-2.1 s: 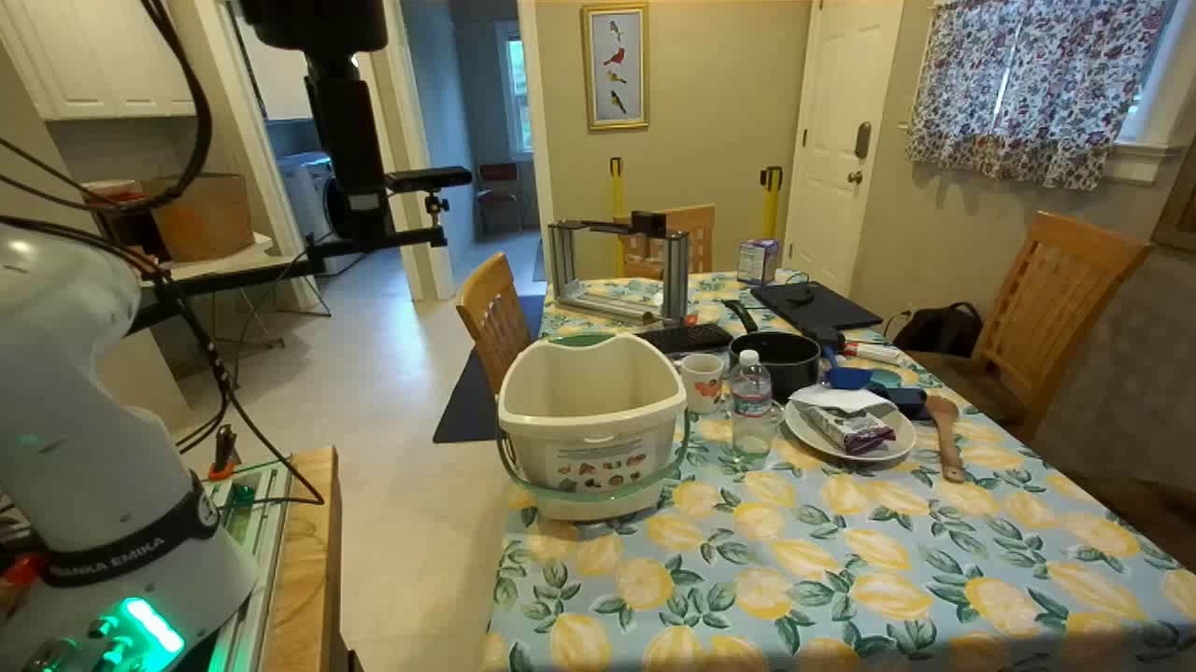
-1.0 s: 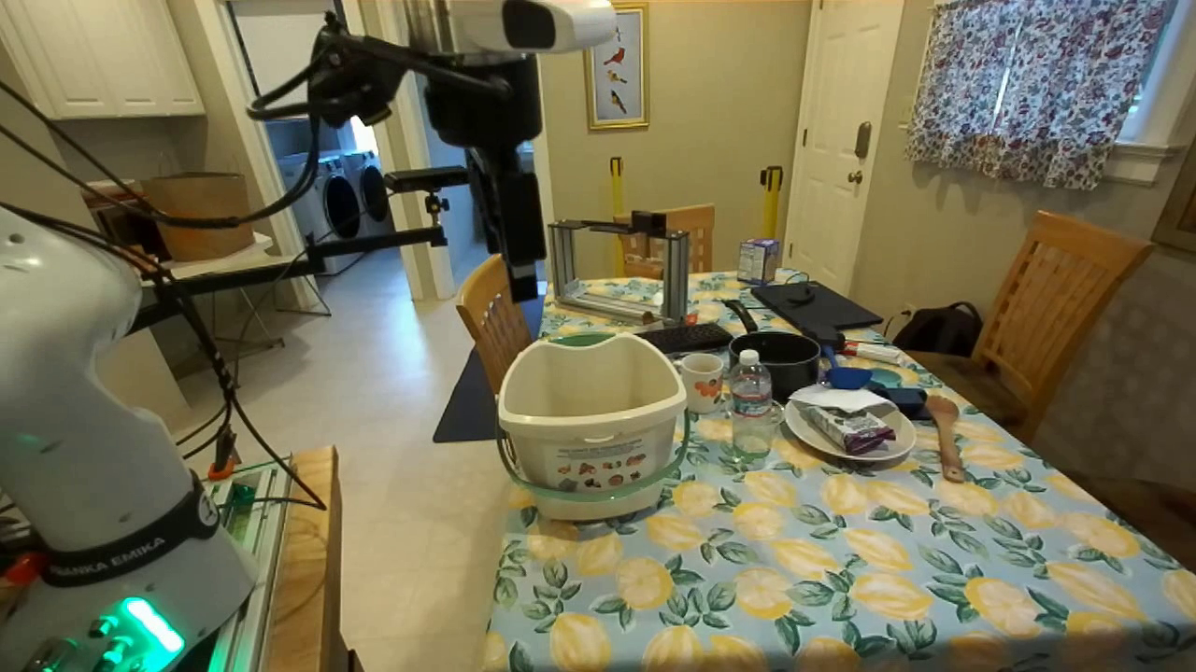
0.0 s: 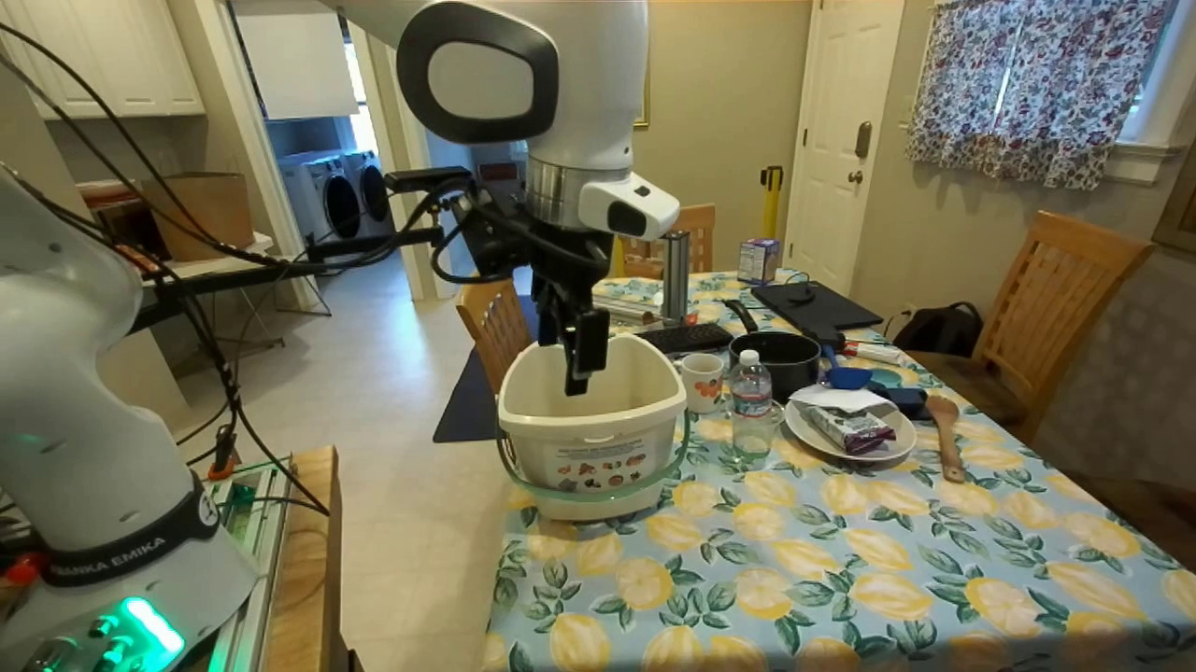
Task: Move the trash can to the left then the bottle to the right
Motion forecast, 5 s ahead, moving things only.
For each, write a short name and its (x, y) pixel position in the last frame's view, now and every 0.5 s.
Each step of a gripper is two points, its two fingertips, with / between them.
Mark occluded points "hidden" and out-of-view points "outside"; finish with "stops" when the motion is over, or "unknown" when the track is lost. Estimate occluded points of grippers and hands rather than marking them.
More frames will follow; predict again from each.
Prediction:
cream bin with green handle: (592, 426) (592, 426) (592, 426) (592, 426) (594, 424) (603, 415) (624, 395) (630, 381) stops
gripper: (575, 393)/(550, 348) (580, 392)/(557, 347) (621, 413)/(604, 369) (630, 434)/(612, 393) (629, 449)/(616, 417) (647, 421)/(643, 410) (664, 401)/(661, 395) (668, 383)/(665, 377) (670, 376)/(658, 358) (702, 340)/(679, 313) (735, 343)/(709, 317)

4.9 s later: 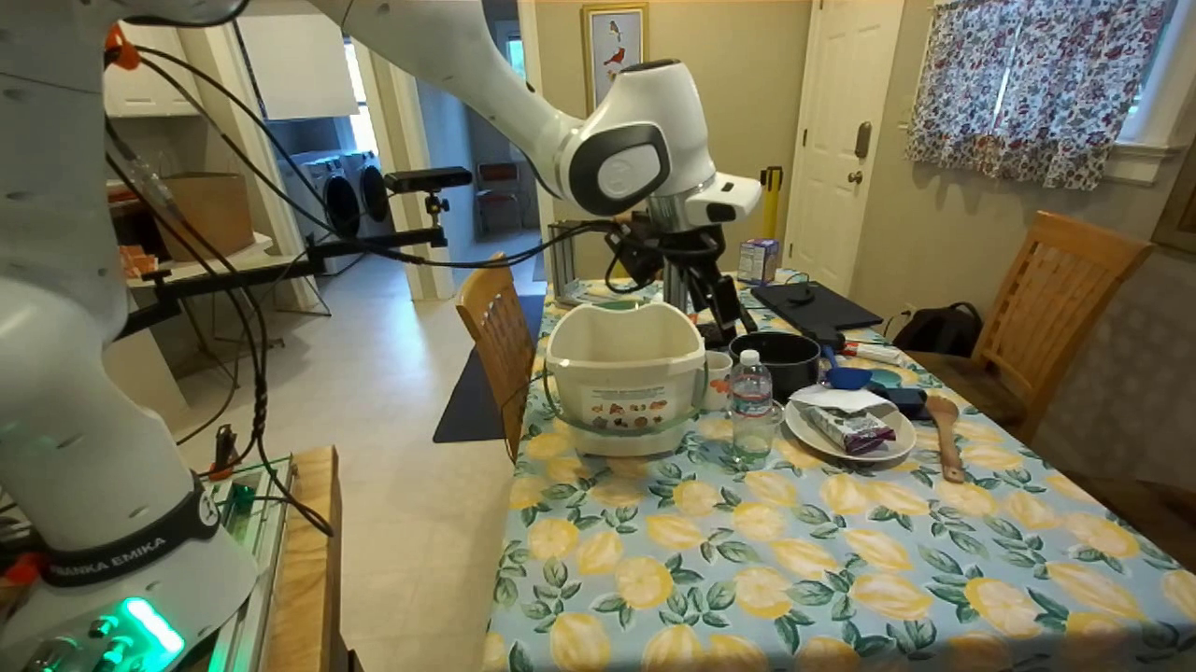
clear plastic water bottle: (751, 405) (751, 405) (751, 405) (751, 405) (751, 405) (751, 403) (749, 384) (747, 363) (742, 344) (707, 369) (688, 404)
gripper: (730, 338)/(704, 312) (746, 349)/(718, 323) (758, 357)/(729, 332) (759, 366)/(730, 341) (757, 368)/(742, 355) (754, 363)/(745, 355) (756, 345)/(746, 337) (753, 313)/(742, 306) (739, 294)/(728, 288) (701, 313)/(691, 306) (682, 346)/(674, 337)

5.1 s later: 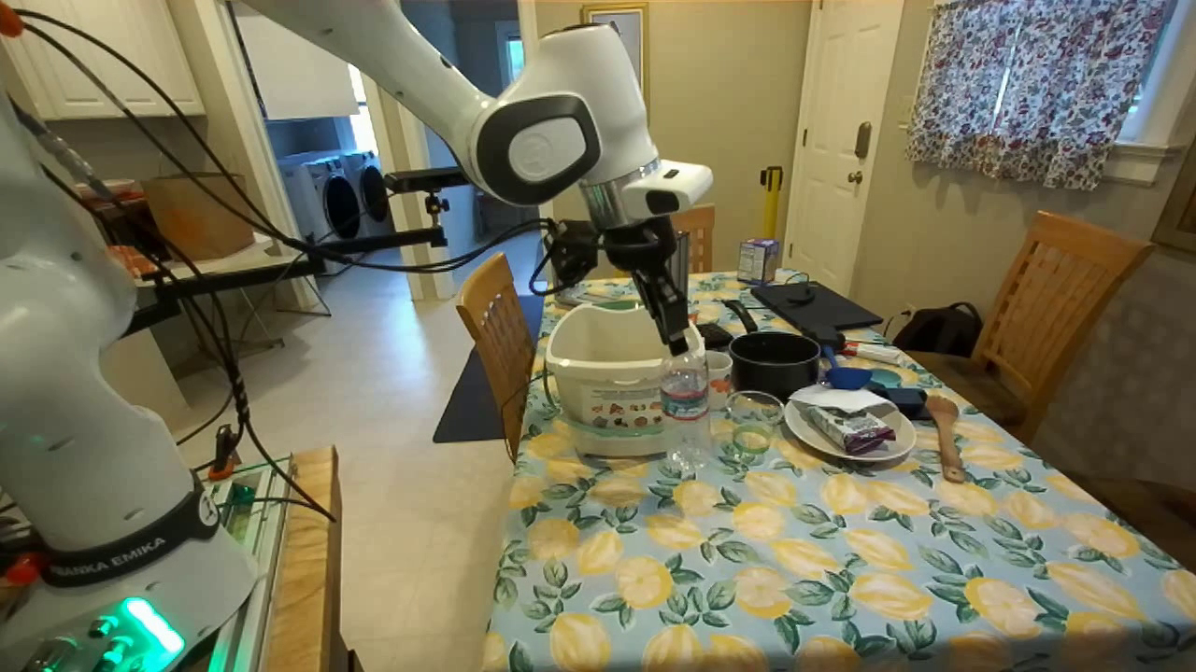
clear plastic water bottle: (686, 409) (695, 433) (704, 466) (715, 488) (722, 500) (725, 507) (725, 506) stops
gripper: (681, 351)/(673, 342) (691, 376)/(685, 364) (702, 413)/(697, 400) (713, 434)/(707, 419) (722, 447)/(717, 431) (726, 454)/(720, 437) (732, 451)/(720, 415) (771, 400)/(746, 360) (791, 377)/(761, 339) (799, 381)/(768, 343) (810, 391)/(777, 354)

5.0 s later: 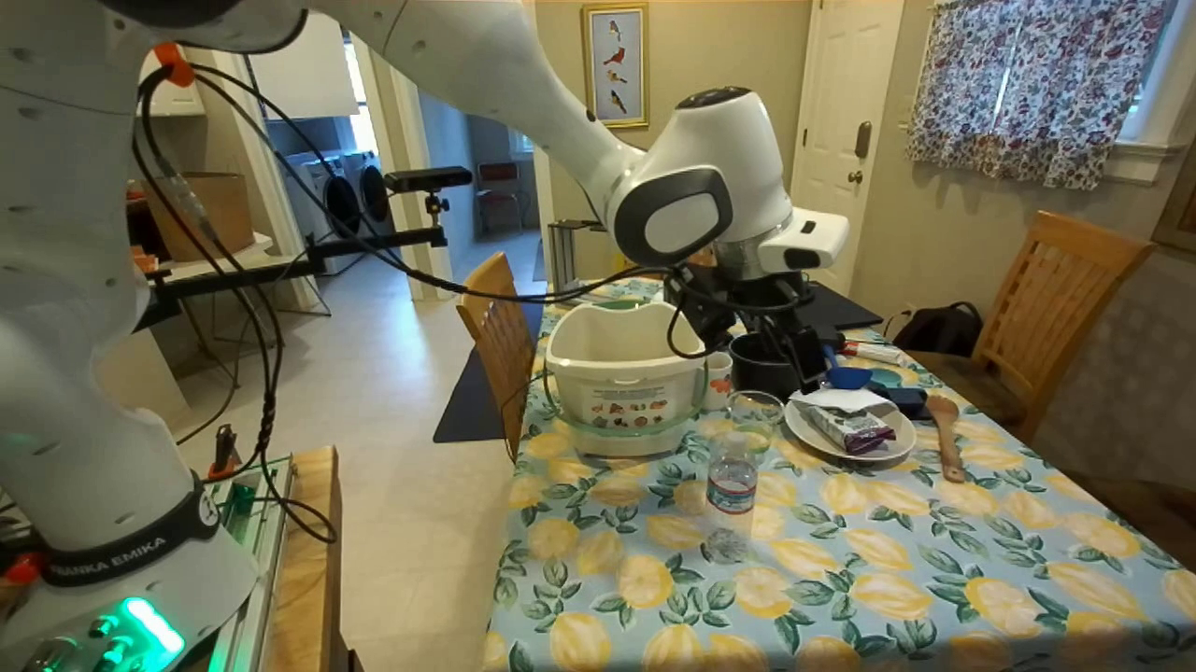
clear drinking glass: (753, 429) (753, 429) (753, 429) (753, 429) (753, 429) (753, 429) (753, 429) (766, 424) (790, 394) (758, 335) (719, 299)
gripper: (810, 391)/(777, 354) (803, 401)/(766, 368) (796, 413)/(756, 382) (801, 426)/(758, 395) (802, 433)/(760, 402) (801, 440)/(762, 410) (791, 441)/(773, 427) (788, 429)/(785, 427) (812, 385)/(809, 384) (789, 316)/(786, 315) (741, 275)/(738, 274)

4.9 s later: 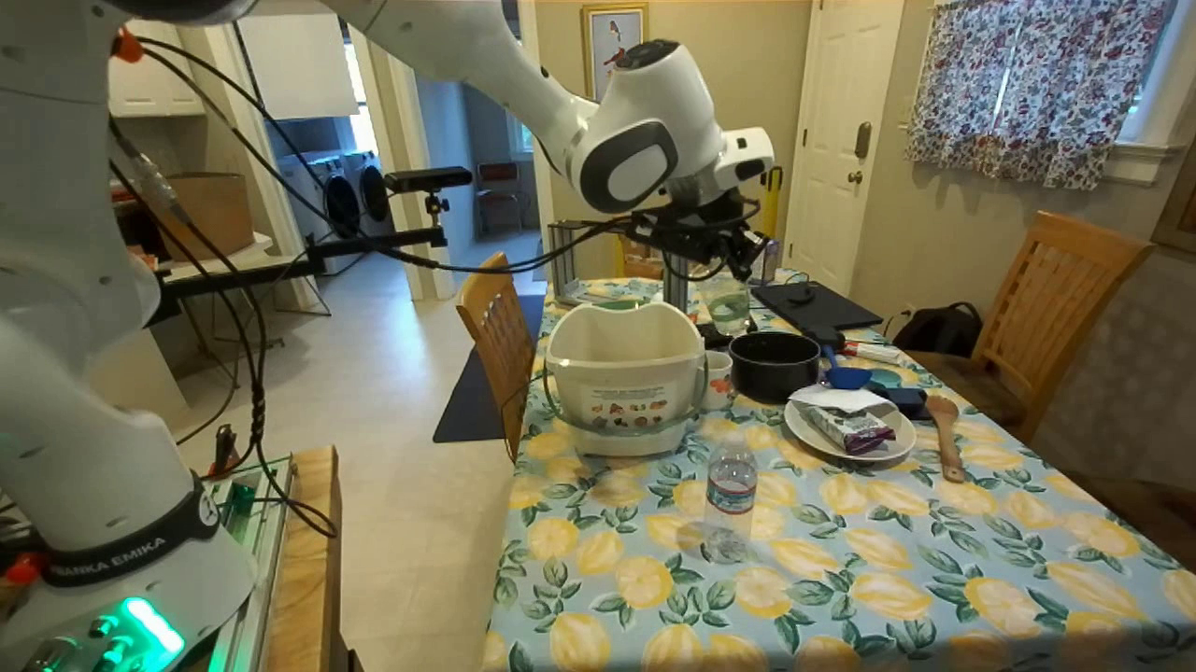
clear drinking glass: (727, 301) (669, 291) (642, 316) (634, 357) (635, 383) (637, 391) (637, 392) (637, 394) hidden hidden hidden
gripper: (747, 278)/(744, 277) (696, 265)/(693, 265) (660, 298)/(657, 297) (667, 340)/(664, 339) (674, 337)/(671, 336) (671, 353)/(668, 352) (679, 365)/(664, 361) (691, 342)/(654, 332) (688, 303)/(648, 289) (669, 300)/(631, 284) (653, 299)/(615, 282)

